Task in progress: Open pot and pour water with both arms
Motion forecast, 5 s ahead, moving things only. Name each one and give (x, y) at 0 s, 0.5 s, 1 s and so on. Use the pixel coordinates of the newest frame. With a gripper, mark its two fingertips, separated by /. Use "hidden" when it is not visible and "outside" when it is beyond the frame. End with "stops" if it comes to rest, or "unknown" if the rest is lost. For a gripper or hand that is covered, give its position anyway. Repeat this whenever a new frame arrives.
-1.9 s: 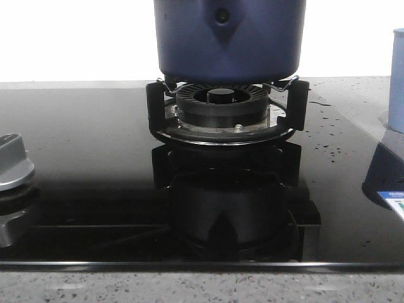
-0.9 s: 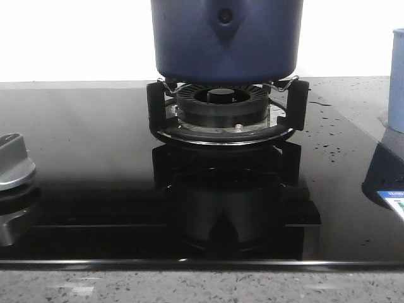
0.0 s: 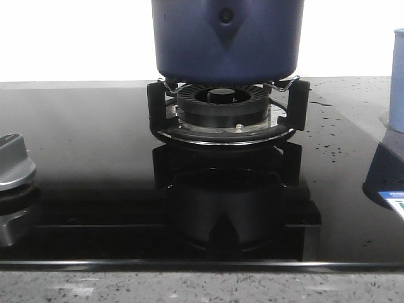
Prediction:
light blue cup: (398, 83) (398, 83) (398, 83) (398, 83) (397, 82) (397, 81) (395, 56) hidden hidden hidden hidden
right gripper: outside outside outside outside (380, 73)/(399, 66) (381, 72)/(400, 65) (379, 37)/(399, 30) outside outside outside outside

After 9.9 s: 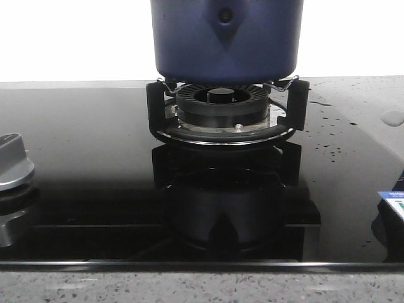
light blue cup: hidden (401, 114) (401, 93) stops

